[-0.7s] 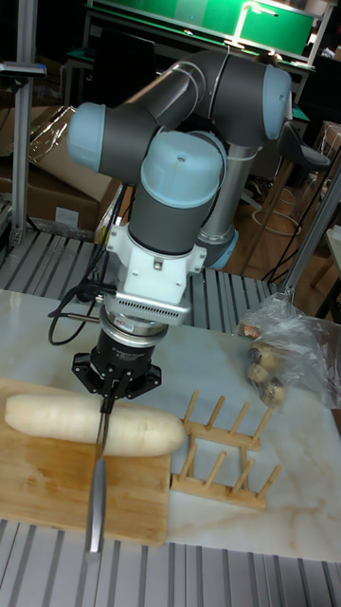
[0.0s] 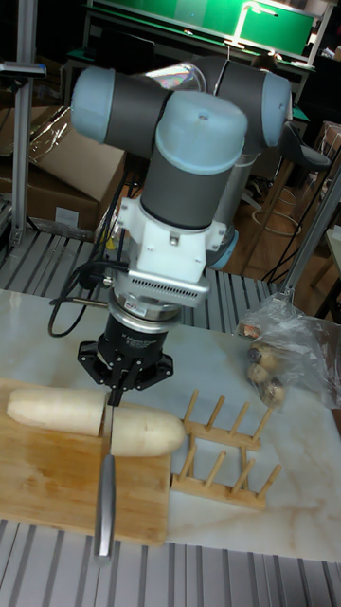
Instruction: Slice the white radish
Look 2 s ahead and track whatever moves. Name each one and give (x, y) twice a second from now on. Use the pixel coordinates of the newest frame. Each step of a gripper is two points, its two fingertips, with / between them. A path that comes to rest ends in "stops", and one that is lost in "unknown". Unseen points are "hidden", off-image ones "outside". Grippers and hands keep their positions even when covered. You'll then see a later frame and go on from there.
steel kitchen knife: (107, 477) (130, 477) (155, 474) (182, 467) (208, 460)
black two-finger gripper: (111, 404)/(116, 405) (133, 400)/(139, 401) (156, 395)/(163, 396) (182, 392)/(188, 393) (208, 388)/(214, 389)

